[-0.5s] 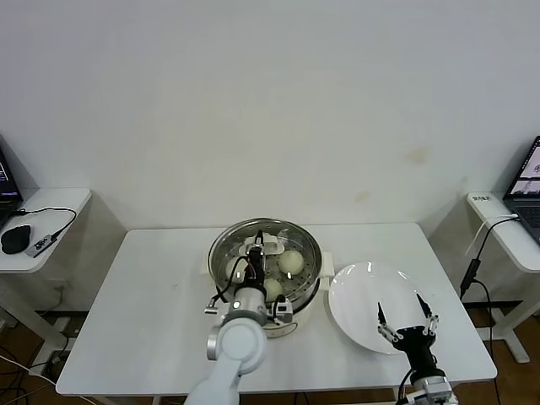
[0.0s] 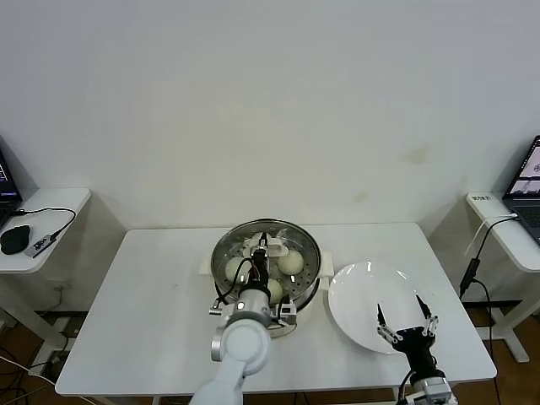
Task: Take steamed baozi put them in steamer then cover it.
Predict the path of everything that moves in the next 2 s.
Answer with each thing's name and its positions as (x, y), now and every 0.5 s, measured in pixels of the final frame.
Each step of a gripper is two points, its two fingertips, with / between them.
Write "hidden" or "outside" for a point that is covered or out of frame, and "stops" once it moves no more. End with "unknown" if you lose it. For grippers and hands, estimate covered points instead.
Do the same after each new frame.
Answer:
robot's left gripper: (266, 233)/(267, 235) (267, 229)/(268, 236) (264, 228)/(268, 250) (213, 253)/(238, 277) (147, 286)/(189, 293)
robot's right gripper: (416, 295)/(380, 302) (416, 295)/(380, 303) (419, 297)/(382, 304) (419, 299)/(383, 307) (413, 312)/(377, 321)

